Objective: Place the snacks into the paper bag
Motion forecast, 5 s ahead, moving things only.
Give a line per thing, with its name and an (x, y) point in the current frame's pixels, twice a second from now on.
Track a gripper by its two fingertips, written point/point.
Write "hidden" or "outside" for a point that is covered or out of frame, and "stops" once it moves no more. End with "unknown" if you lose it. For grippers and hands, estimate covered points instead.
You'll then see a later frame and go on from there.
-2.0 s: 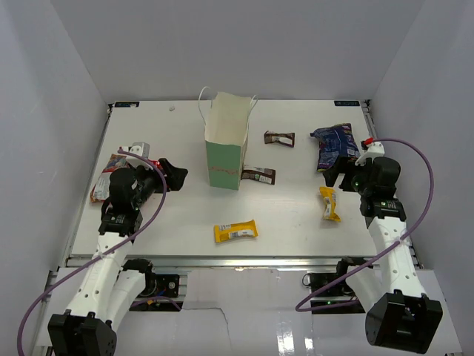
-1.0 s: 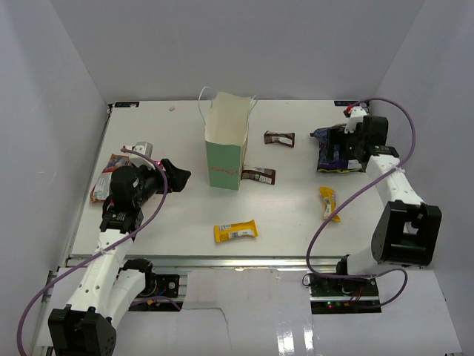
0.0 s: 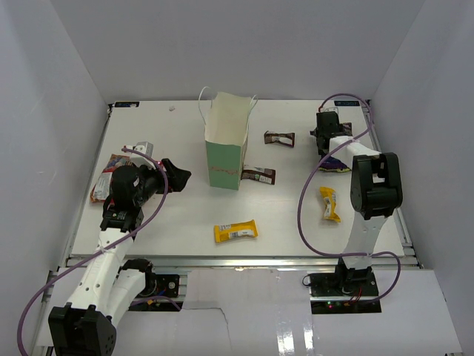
dark purple snack bag: (335, 148) (335, 148) (306, 134) (301, 69) (237, 67) (224, 85) (221, 97) (226, 97) (235, 92) (231, 102) (224, 96)
robot's right gripper: (329, 151)/(340, 150) (336, 148)/(338, 148) (312, 133)/(313, 133) (316, 64)/(317, 63) (245, 67)/(245, 67) (231, 84)/(232, 84) (228, 96)/(228, 96) (231, 97)/(232, 97) (240, 94)/(241, 95) (236, 102)/(237, 103) (227, 94)/(227, 94)

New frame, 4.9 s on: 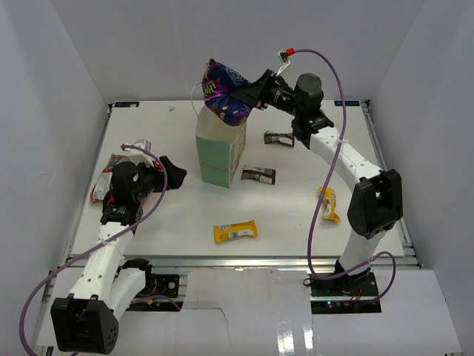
dark purple snack bag: (226, 93) (221, 106) (220, 123) (223, 135) stops
red cookie bag: (124, 180) (124, 180) (124, 180) (124, 180) (124, 180) (125, 180) (128, 178) (140, 169) (159, 162) (166, 164) (171, 120)
robot's left gripper: (165, 173)/(185, 171) (166, 173)/(185, 171) (166, 173)/(186, 171) (165, 172)/(185, 170) (144, 168)/(166, 161) (135, 176)/(158, 182) (131, 176)/(149, 183) (137, 177)/(142, 178) (151, 158)/(156, 157) (159, 161)/(162, 158) (165, 117)/(167, 115)
robot's right gripper: (231, 93)/(232, 93) (224, 97)/(225, 98) (227, 99)/(229, 101) (229, 95)/(233, 92) (259, 136)/(273, 110) (284, 201)/(291, 178) (286, 202)/(292, 177) (287, 201)/(293, 177) (288, 200)/(295, 176) stops

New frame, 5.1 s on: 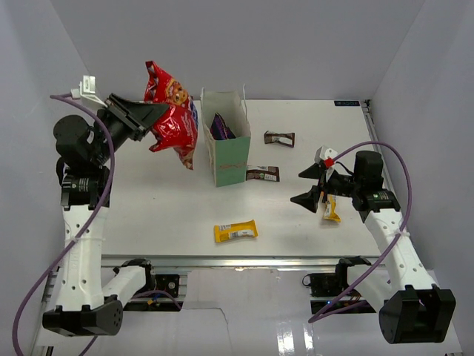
red cookie bag: (172, 115) (202, 76) (206, 74) (210, 90) (211, 94) (216, 101) (222, 110) (237, 125) stops
robot's left gripper: (166, 106)/(167, 104) (197, 59)/(198, 56) (202, 63)/(203, 60) (207, 82)/(208, 79) (209, 86)/(211, 83) (210, 91)/(213, 84) (210, 93)/(214, 84) (205, 74)/(211, 65) (179, 106)/(193, 108) (172, 176)/(190, 186) (169, 191)/(189, 205)
robot's right gripper: (290, 198)/(298, 175) (290, 197)/(298, 175) (290, 197)/(298, 175) (290, 197)/(298, 175) (290, 197)/(298, 175) (291, 197)/(299, 175) (291, 197)/(299, 175) (291, 196)/(299, 175) (290, 193)/(302, 175) (272, 188)/(274, 166) (265, 184)/(265, 162)

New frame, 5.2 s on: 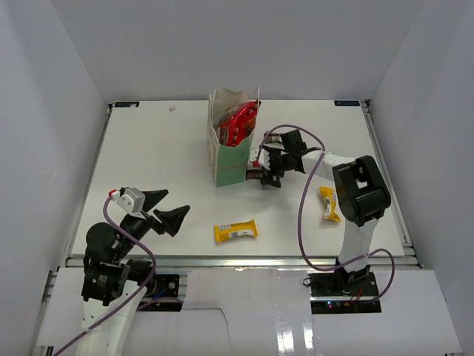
brown snack bar: (262, 174) (266, 177) (269, 179) (252, 130) (234, 100) (226, 98) hidden hidden hidden hidden hidden
robot's left gripper: (168, 190)/(188, 204) (168, 189)/(188, 203) (168, 189)/(188, 204) (168, 189)/(188, 204) (168, 189)/(189, 204) (169, 189)/(189, 204) (169, 189)/(189, 205) (181, 188)/(198, 201) (214, 204)/(229, 217) (228, 221)/(242, 241) (236, 224)/(240, 233)
robot's right gripper: (262, 184)/(261, 162) (262, 179)/(262, 171) (272, 188)/(272, 187) (256, 139)/(256, 137) (234, 94)/(234, 94) (228, 95)/(230, 95) (221, 102)/(230, 102) (249, 165)/(253, 129) (293, 223)/(299, 196) (300, 215)/(310, 190) (302, 214)/(312, 189)

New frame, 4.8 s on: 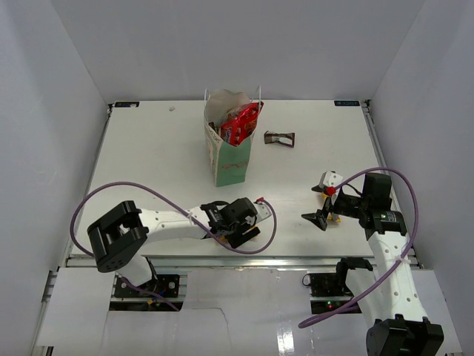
yellow snack bar: (236, 231) (239, 226) (236, 163) (231, 124) (223, 119) hidden (217, 129) (217, 129) (217, 129) (215, 130) (213, 131)
yellow snack bar: (330, 204) (330, 204) (330, 204) (330, 204) (330, 204) (330, 204) (329, 204) (327, 204) (316, 174) (258, 125) (227, 99)
robot's left gripper: (229, 220)/(239, 238) (239, 226)/(241, 229) (242, 163)/(245, 165) (226, 94)/(230, 94) (223, 104)/(237, 103) (215, 102)/(237, 108) (201, 167)/(219, 186) (191, 168)/(211, 187) (190, 168)/(210, 186) (183, 166)/(204, 183) (177, 164)/(200, 179)
robot's right gripper: (301, 214)/(311, 189) (302, 213)/(313, 188) (303, 213)/(313, 188) (303, 212)/(314, 188) (303, 212)/(314, 188) (310, 201)/(326, 182) (324, 198)/(345, 195) (323, 205)/(333, 205) (317, 188)/(320, 187) (247, 120)/(248, 116) (222, 101)/(225, 100)

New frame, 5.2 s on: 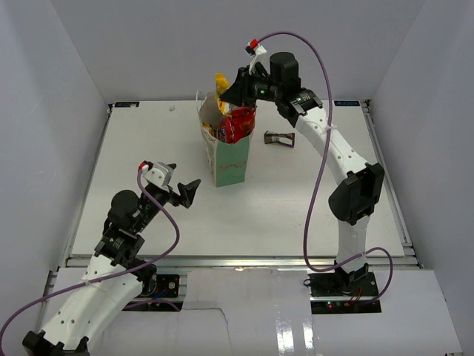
yellow snack bar: (224, 94) (218, 109) (221, 128) stops
brown snack bar: (279, 139) (279, 139) (279, 139) (279, 139) (279, 139) (279, 139) (279, 139) (284, 146) (284, 135) (235, 111) (221, 102)
robot's right gripper: (221, 97)/(223, 96) (215, 109)/(219, 107) (213, 112)/(225, 99) (269, 124)/(274, 93) (283, 135)/(288, 114) (280, 146)/(283, 127) (279, 144)/(282, 133) (285, 148)/(287, 145) (284, 137)/(286, 135) (233, 113)/(234, 111) (220, 107)/(226, 103)

